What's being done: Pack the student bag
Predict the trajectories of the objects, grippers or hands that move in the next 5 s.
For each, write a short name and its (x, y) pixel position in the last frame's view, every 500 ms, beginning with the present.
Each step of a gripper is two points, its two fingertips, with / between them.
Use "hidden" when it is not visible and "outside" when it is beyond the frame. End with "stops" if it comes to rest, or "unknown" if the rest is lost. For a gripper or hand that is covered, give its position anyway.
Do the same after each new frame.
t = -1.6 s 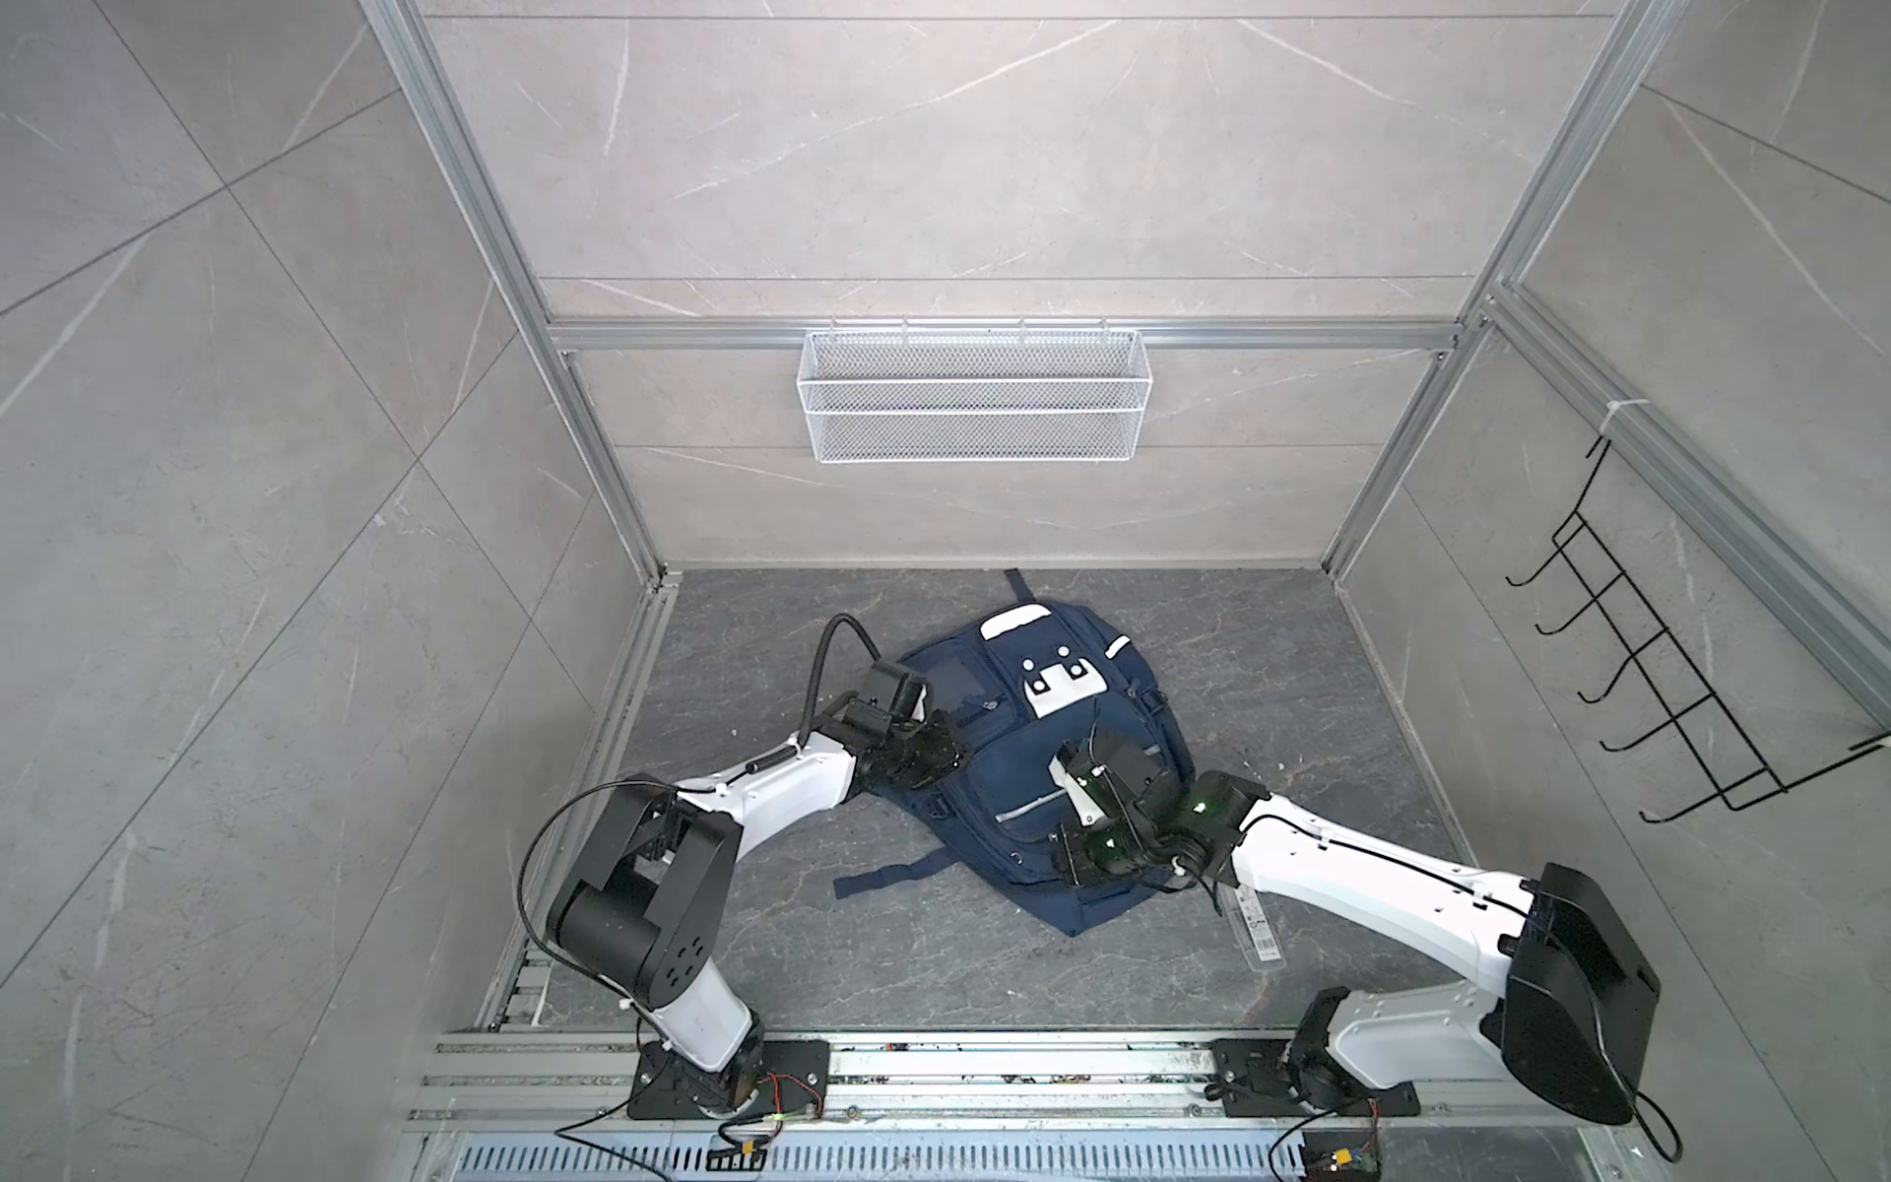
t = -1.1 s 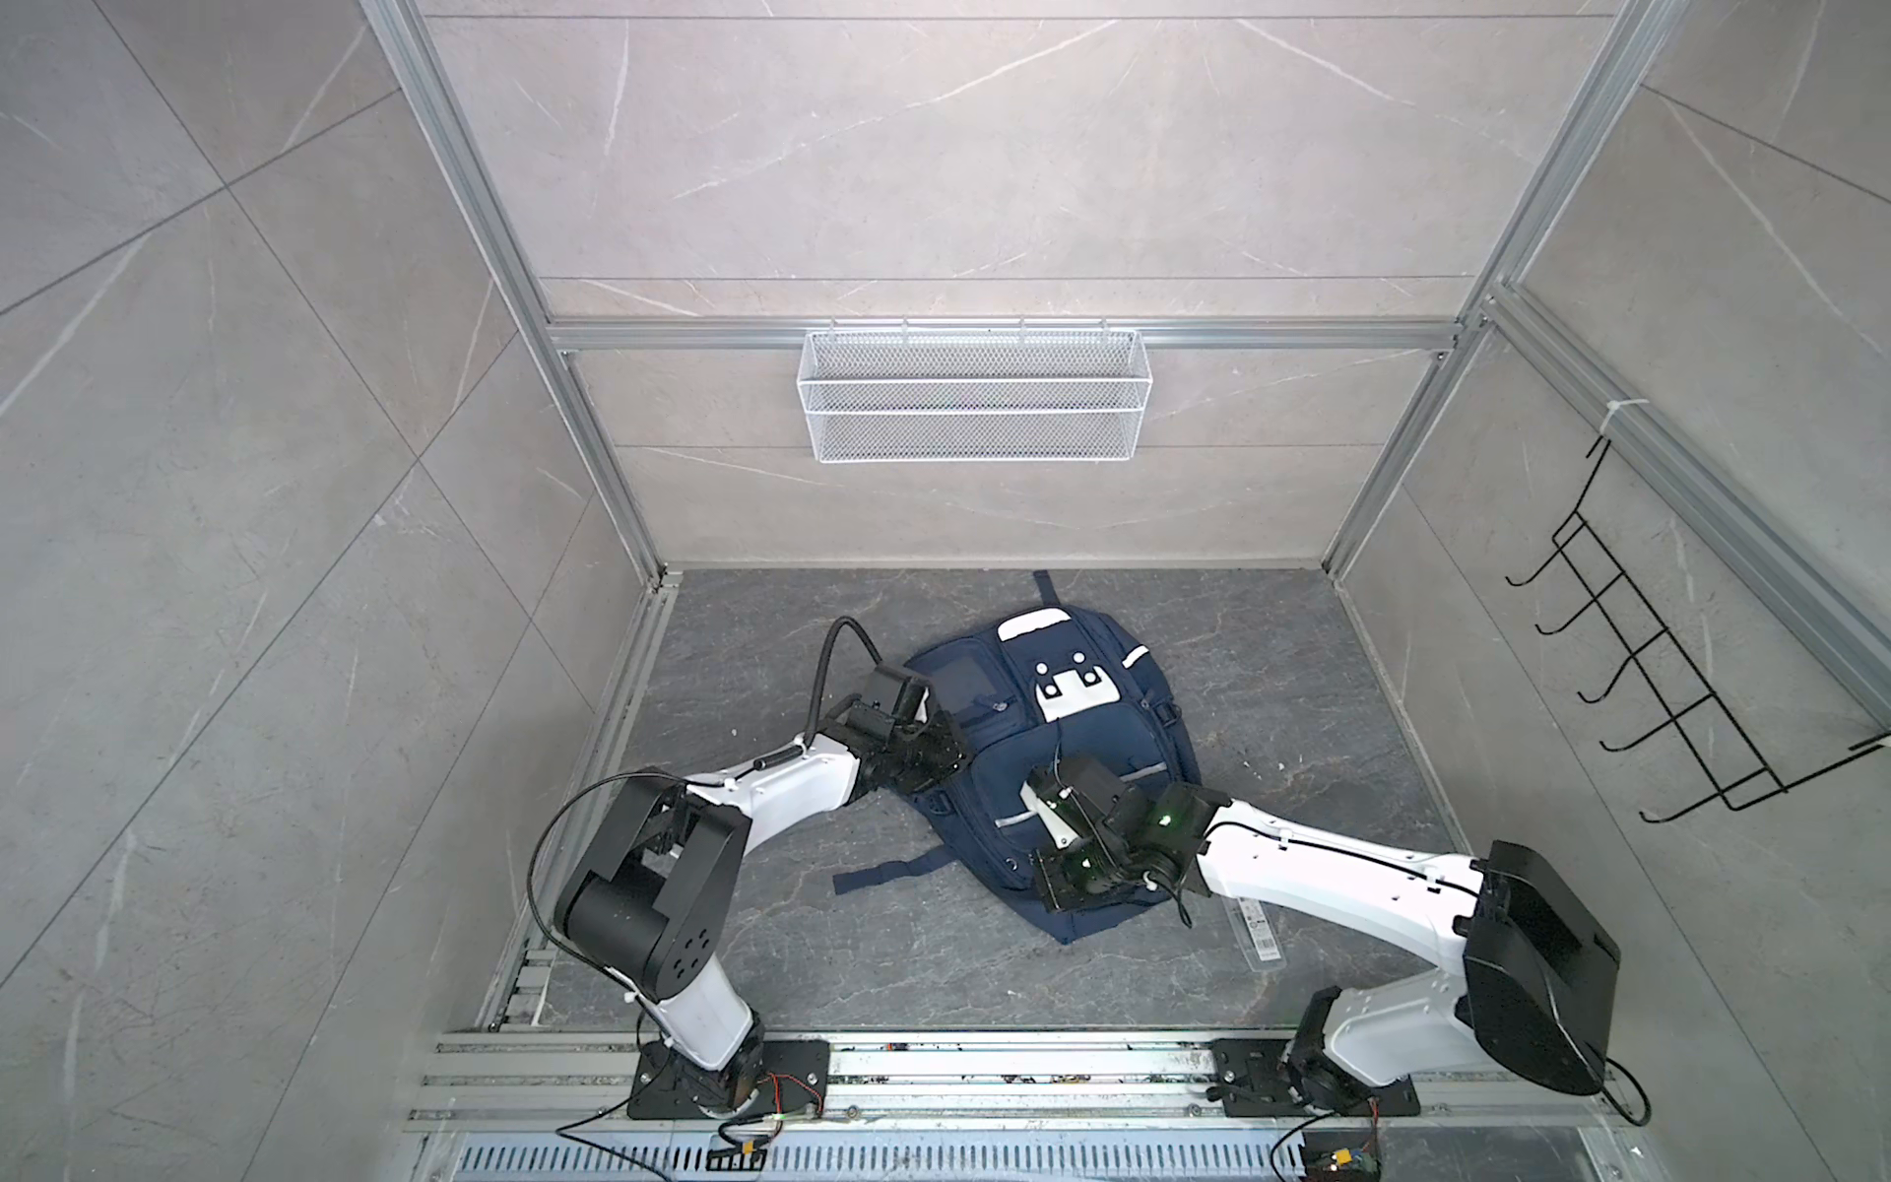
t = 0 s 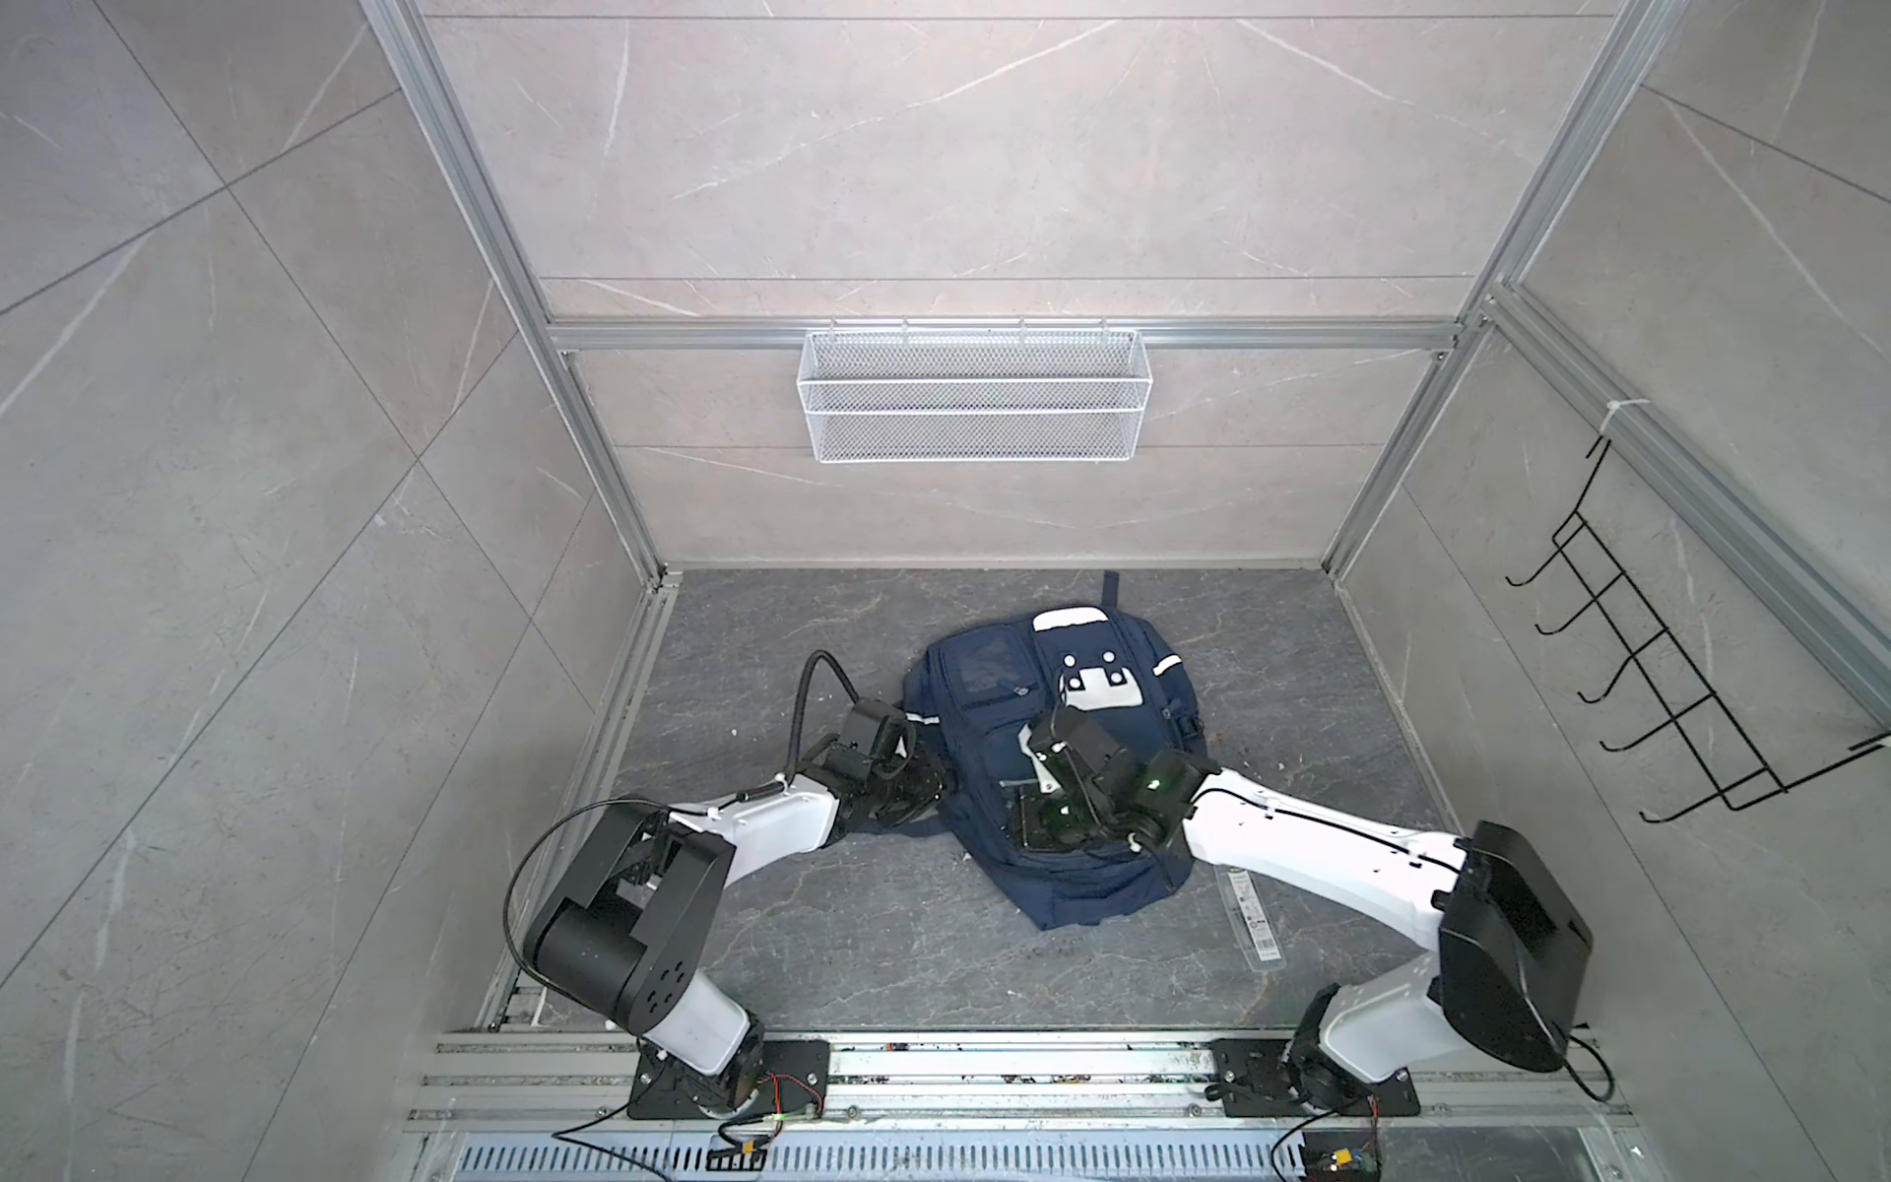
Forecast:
navy blue backpack: (1055, 759) (1069, 742) (1081, 727) (1081, 727) (1081, 727) (1068, 726) (980, 720) stops
robot's left gripper: (943, 786)/(949, 782) (941, 831)/(950, 824) (966, 733)/(991, 722) (998, 733)/(1020, 726) (1022, 730)/(1038, 725) (1022, 726)/(1023, 726) (950, 755)/(951, 754) (949, 750)/(950, 749) (944, 749)/(944, 748) (930, 766)/(958, 754) (1010, 754)/(1046, 749)
robot's right gripper: (1010, 828)/(1015, 828) (1058, 816)/(1062, 817) (1054, 835)/(1058, 836) (1047, 833)/(1051, 833) (1048, 832)/(1051, 833) (1050, 833)/(1054, 834) (1013, 829)/(1016, 829) (973, 818)/(977, 818) (1000, 808)/(1032, 809) (1157, 811)/(1208, 825) (1204, 860)/(1266, 882)

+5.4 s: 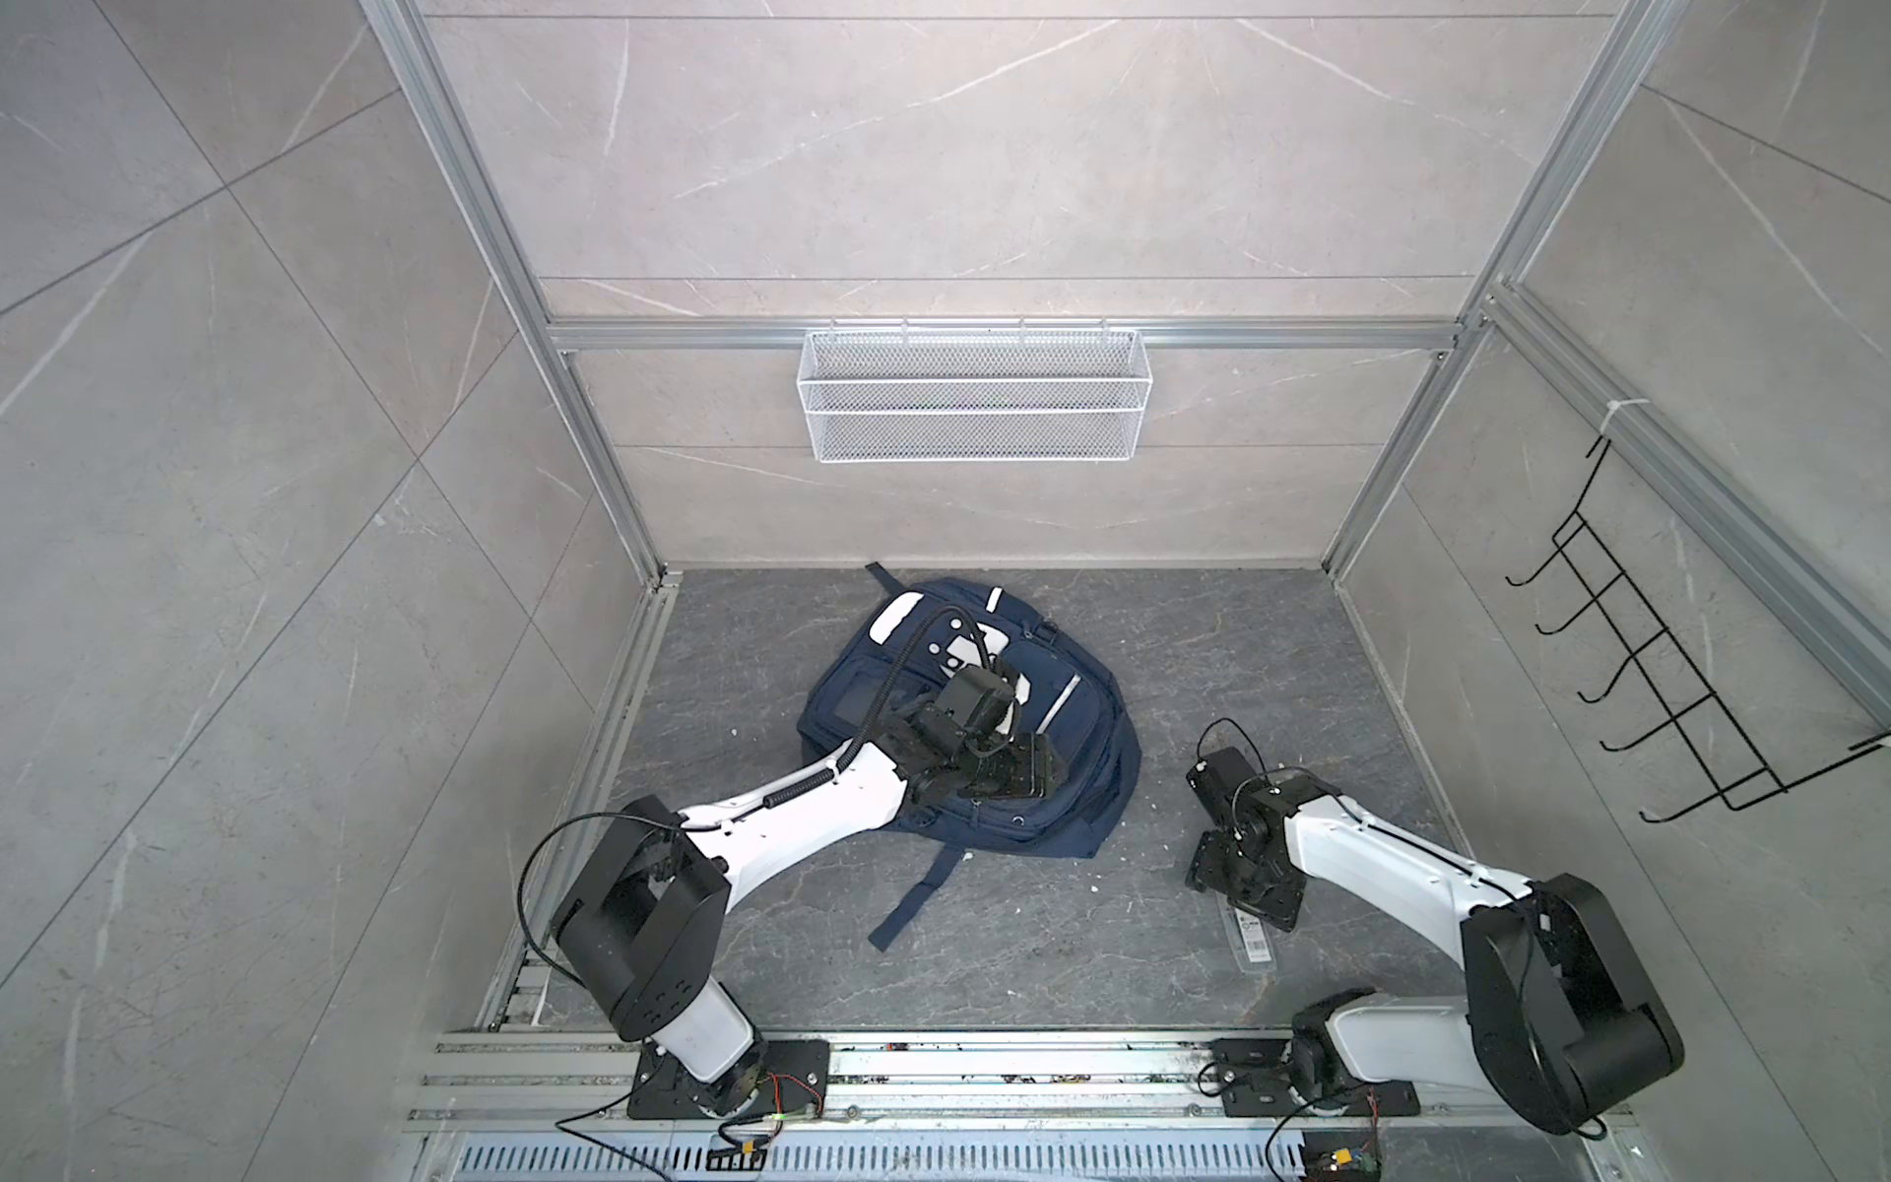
clear slim pencil case: (1244, 916) (1200, 907) (1152, 901) (1147, 899) (1146, 898) (1146, 900) (1143, 904) (1136, 908) stops
robot's left gripper: (1028, 775)/(1064, 772) (1029, 778)/(1064, 776) (1046, 803)/(1083, 803) (1095, 827)/(1133, 834) (1136, 858)/(1176, 872) (1120, 867)/(1163, 884) stops
robot's right gripper: (1207, 887)/(1267, 915) (1180, 886)/(1221, 902) (1126, 875)/(1171, 891) (1173, 835)/(1222, 863) (1217, 841)/(1262, 877) (1220, 822)/(1266, 856) (1221, 817)/(1265, 852) (1218, 819)/(1262, 854) stops

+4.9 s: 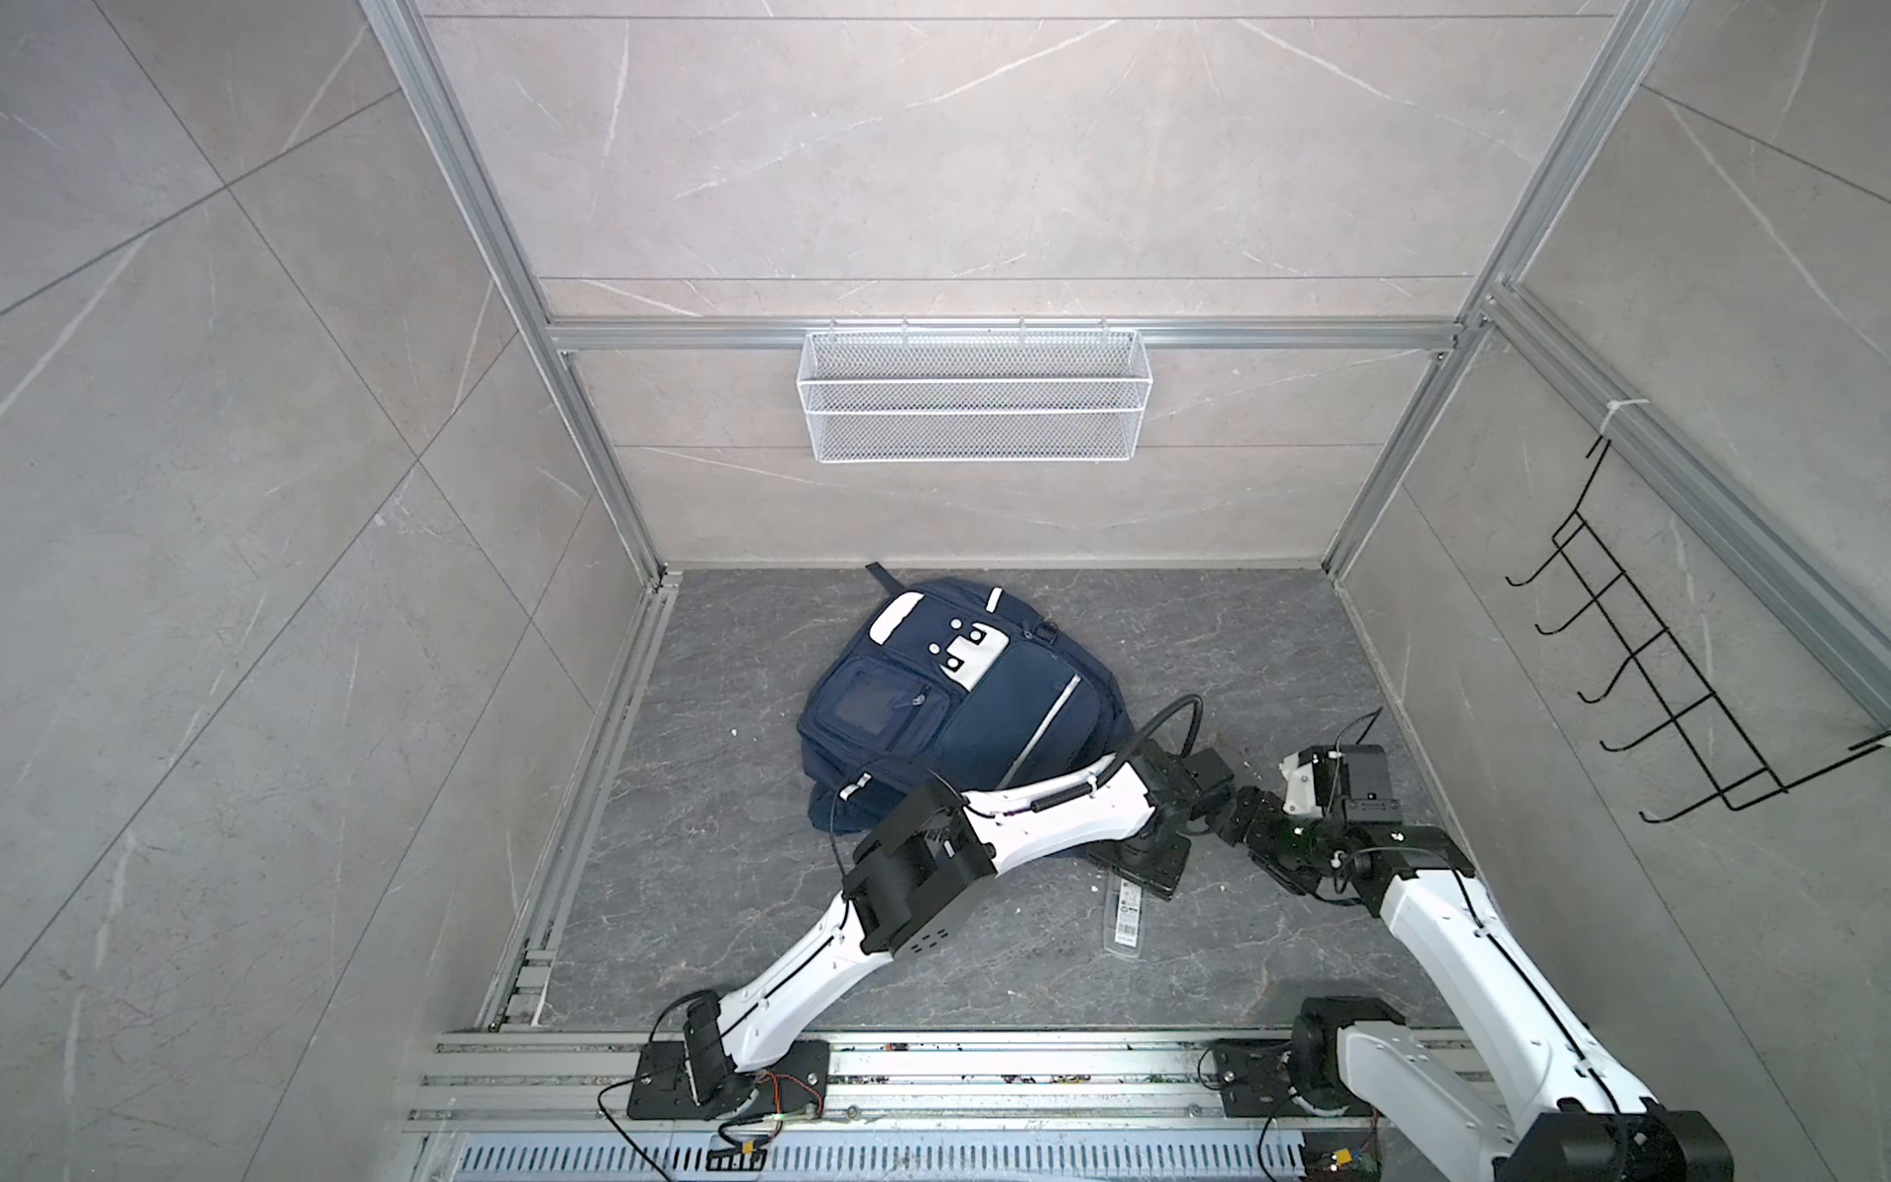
clear slim pencil case: (1126, 901) (1122, 899) (1117, 893) (1128, 824) (1140, 821) (1143, 809) (1140, 804) (1134, 794) (1142, 769) stops
robot's left gripper: (1112, 868)/(1156, 890) (1109, 874)/(1147, 895) (1110, 865)/(1140, 882) (1121, 804)/(1154, 813) (1137, 801)/(1170, 807) (1138, 795)/(1171, 801) (1139, 787)/(1171, 792) (1105, 763)/(1154, 773) (1026, 734)/(1072, 754) (1029, 759)/(1043, 768) (1028, 749)/(1060, 769)
robot's right gripper: (1208, 819)/(1249, 851) (1208, 819)/(1249, 851) (1209, 818)/(1248, 848) (1194, 830)/(1223, 849) (1158, 834)/(1179, 851) (1139, 825)/(1156, 835) (1136, 816)/(1143, 821) (1126, 803)/(1134, 808) (1129, 782)/(1137, 788) stops

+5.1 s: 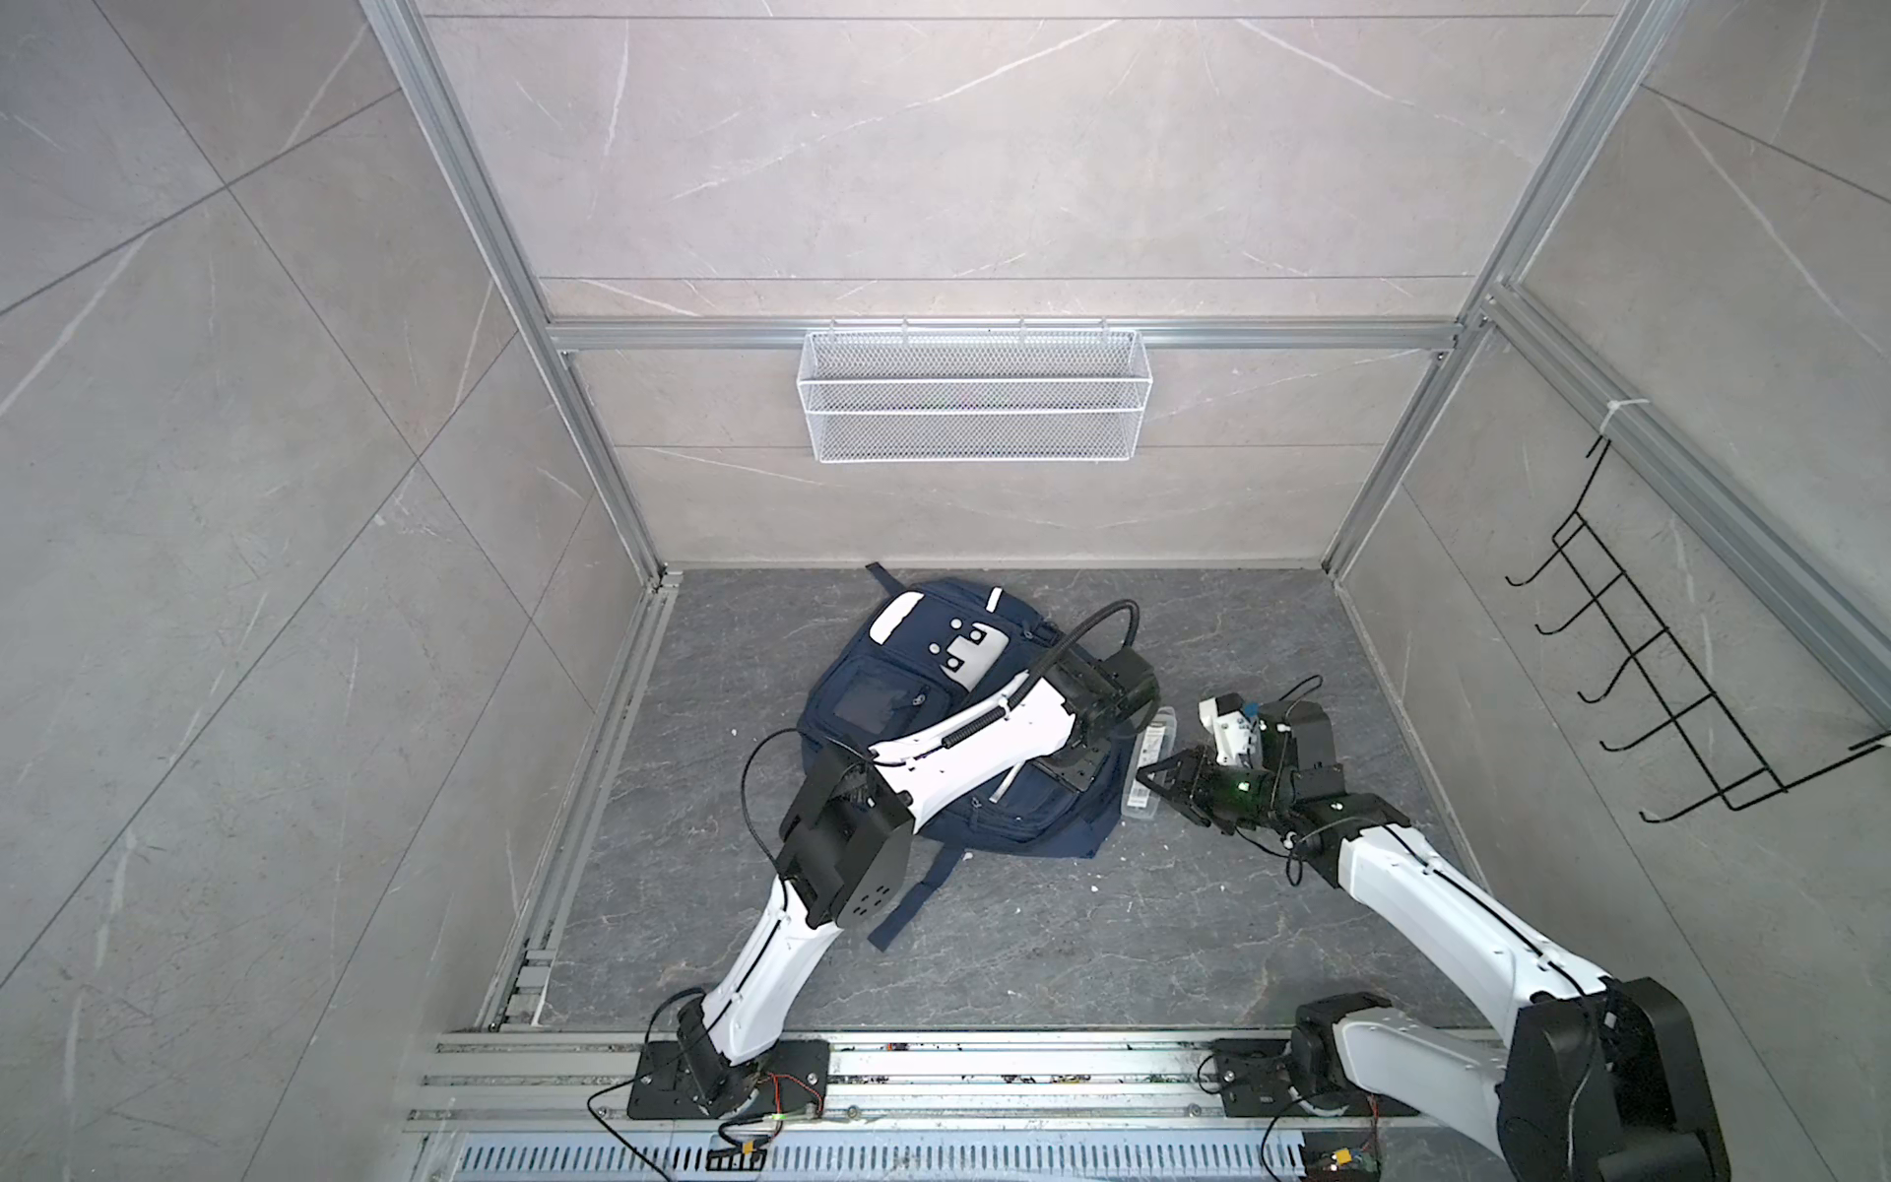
clear slim pencil case: (1149, 762) (1146, 765) (1133, 762) (1108, 756) (1070, 727) hidden hidden hidden hidden hidden hidden
robot's left gripper: (1032, 749)/(1064, 771) (1049, 757)/(1077, 777) (1053, 765)/(1054, 766) (1048, 725)/(1050, 726) (1048, 708)/(1049, 709) (1036, 699)/(1038, 699) (1042, 703)/(1044, 704) (1046, 704)/(1048, 704) (1080, 720)/(1081, 721) (1005, 721)/(1045, 727) (969, 756)/(1006, 754)
robot's right gripper: (1138, 775)/(1145, 782) (1137, 777)/(1145, 783) (1134, 776)/(1142, 783) (1098, 764)/(1105, 771) (1034, 720)/(1040, 728) (997, 707)/(1010, 722) (1014, 724)/(1046, 745) (1040, 742)/(1075, 762) (1089, 777)/(1125, 794) (1049, 811)/(1086, 816) (1006, 806)/(1034, 808)

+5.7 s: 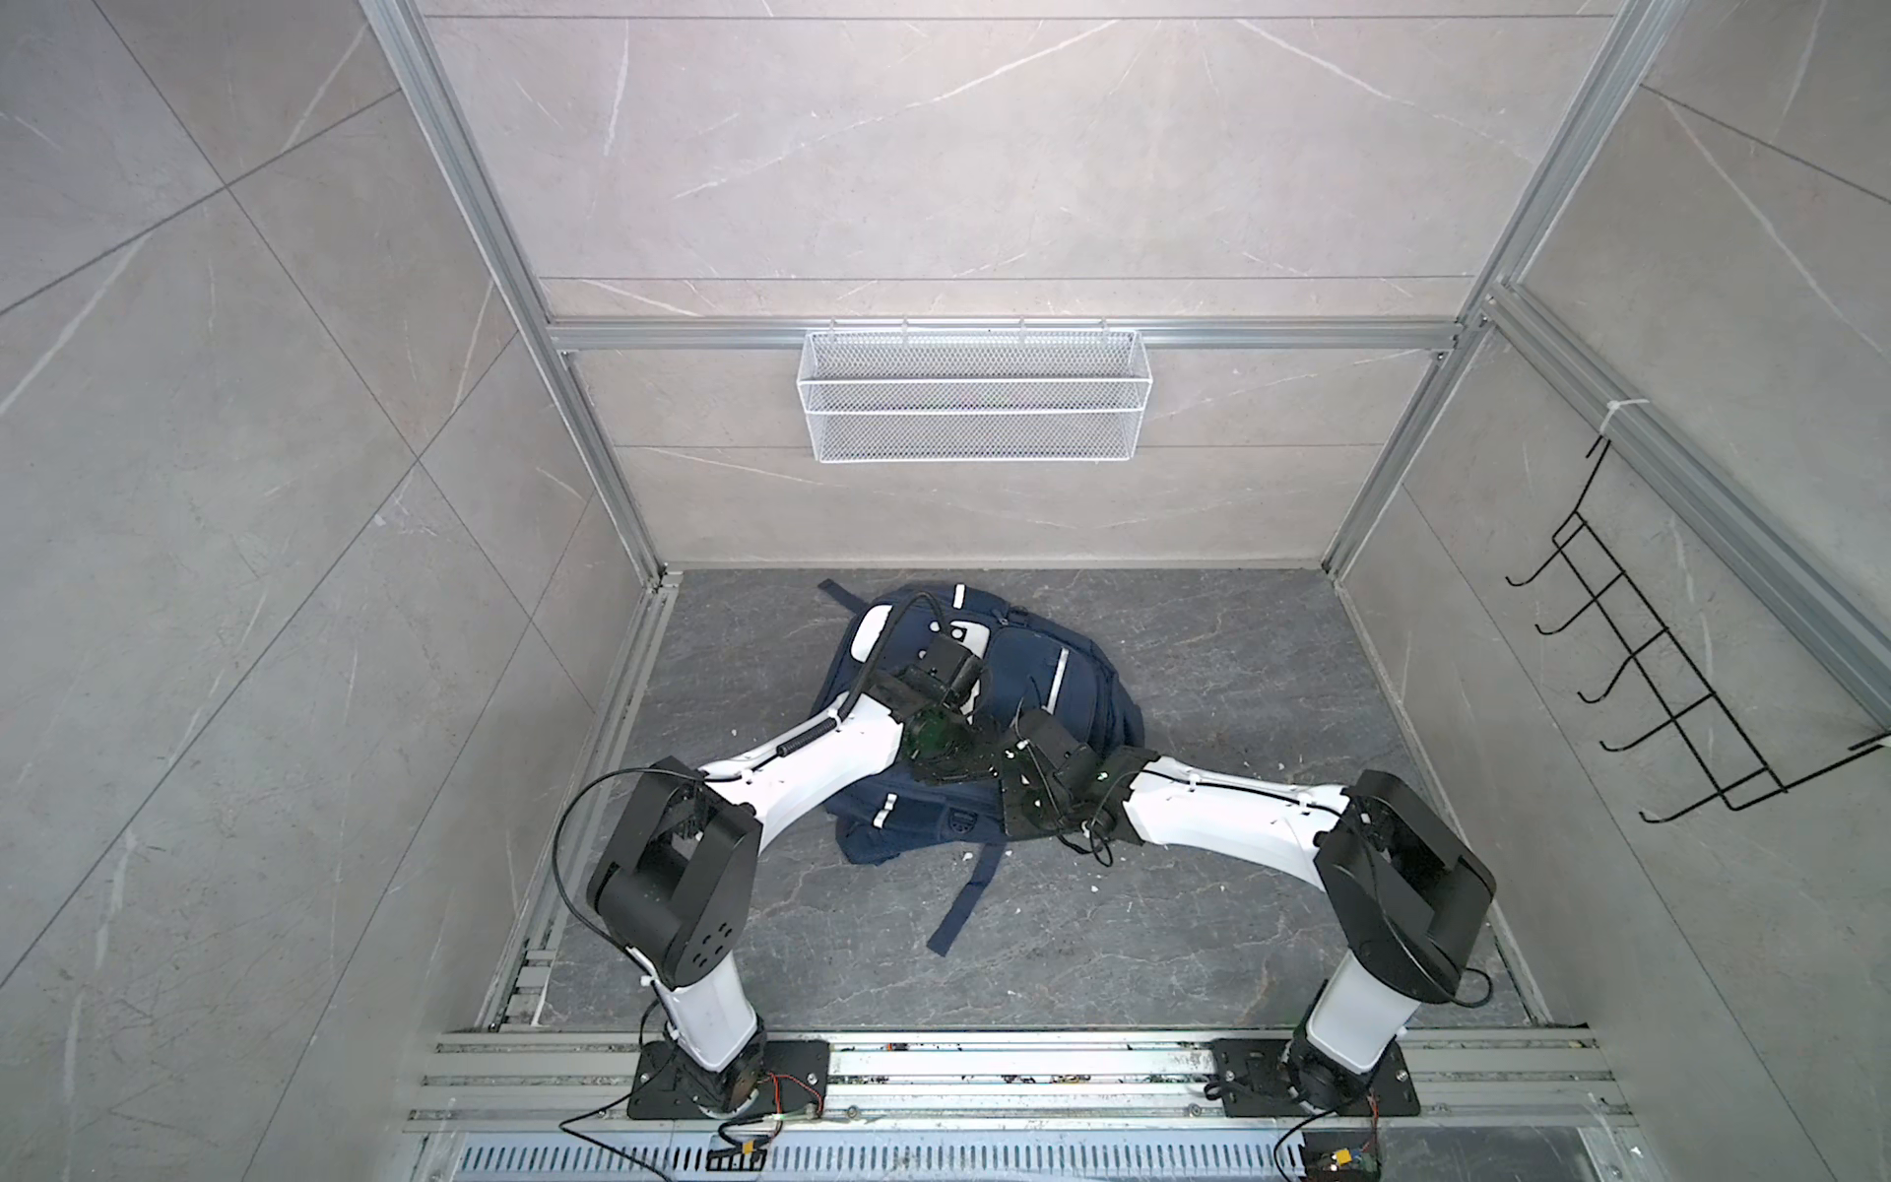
navy blue backpack: (978, 721) (983, 724) (988, 726) (998, 730) (1008, 734) (1008, 736) (986, 730) (963, 723) (991, 734) (1012, 742) (1013, 742)
robot's left gripper: (969, 772)/(1004, 768) (965, 787)/(998, 782) (985, 772)/(986, 772) (924, 757)/(933, 754) (998, 785)/(1026, 779) (1015, 783)/(1025, 781) (983, 761)/(984, 761) (949, 755)/(950, 755) (926, 694)/(947, 686) (899, 760)/(933, 747) (935, 777)/(956, 769)
robot's right gripper: (1009, 809)/(1013, 809) (1007, 811)/(1011, 810) (1021, 807)/(1025, 806) (1082, 803)/(1086, 802) (1075, 813)/(1079, 813) (1066, 822)/(1070, 821) (1081, 812)/(1086, 812) (1075, 790)/(1079, 790) (1010, 835)/(1014, 834) (962, 825)/(966, 823) (965, 825)/(970, 824)

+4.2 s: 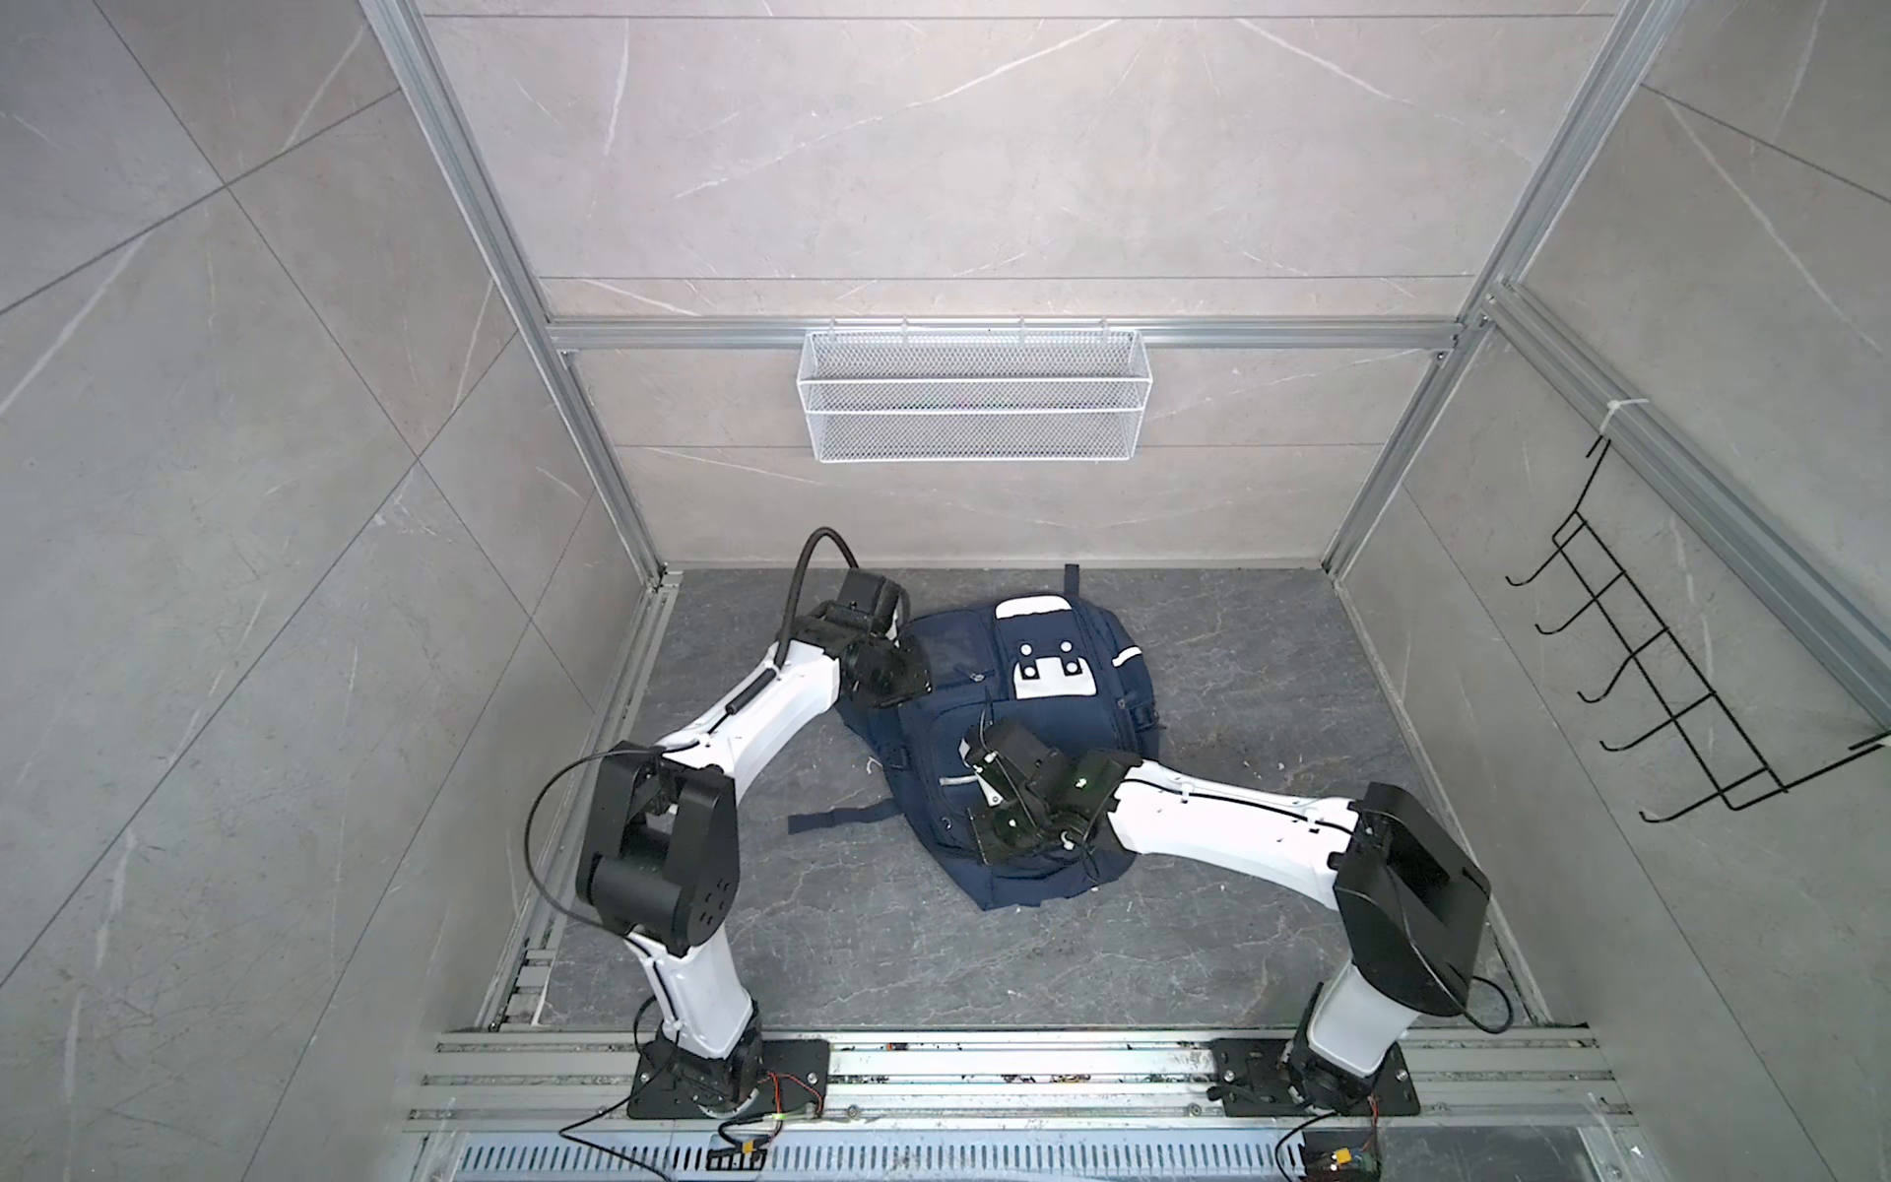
robot's left gripper: (907, 693)/(935, 683) (925, 773)/(958, 761) (934, 782)/(954, 774) (945, 782)/(946, 781) (909, 758)/(912, 757) (902, 726)/(909, 721) (887, 748)/(917, 731) (936, 771)/(940, 769) (944, 763)/(945, 762) (957, 760)/(959, 759) (980, 780)/(981, 780)
robot's right gripper: (975, 836)/(979, 835) (963, 825)/(967, 824) (968, 829)/(972, 827) (970, 829)/(974, 828) (1060, 813)/(1063, 812) (1063, 807)/(1067, 807) (1009, 828)/(1013, 827) (1013, 830)/(1017, 829) (1059, 796)/(1063, 796) (1056, 764)/(1060, 764) (1072, 767)/(1094, 768)

